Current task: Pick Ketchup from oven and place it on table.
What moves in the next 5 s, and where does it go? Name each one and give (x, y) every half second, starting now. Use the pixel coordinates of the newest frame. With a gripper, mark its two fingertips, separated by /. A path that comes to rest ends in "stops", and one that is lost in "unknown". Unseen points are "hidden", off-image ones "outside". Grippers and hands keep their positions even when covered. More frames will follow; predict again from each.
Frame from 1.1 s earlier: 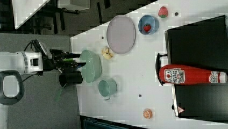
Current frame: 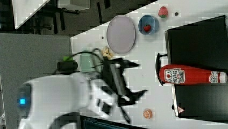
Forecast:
red ketchup bottle: (191, 75) (190, 74) (189, 74) (187, 72) (182, 69) (123, 65) (84, 62) (104, 64) (124, 65) (140, 66) (140, 66)
robot gripper: (140, 65)/(147, 91) (155, 65)/(160, 87) (170, 65)/(173, 84) (177, 64)/(178, 81) (172, 63)/(175, 79) (117, 59)/(122, 72) (79, 57)/(87, 67) (98, 58)/(106, 69) (117, 60)/(124, 71) (126, 58)/(133, 70) (92, 45)/(101, 58)

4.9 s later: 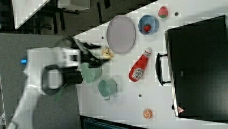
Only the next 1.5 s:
robot gripper: (102, 47)/(109, 60) (63, 41)/(76, 55) (70, 47)/(80, 62) (77, 54)/(85, 69)

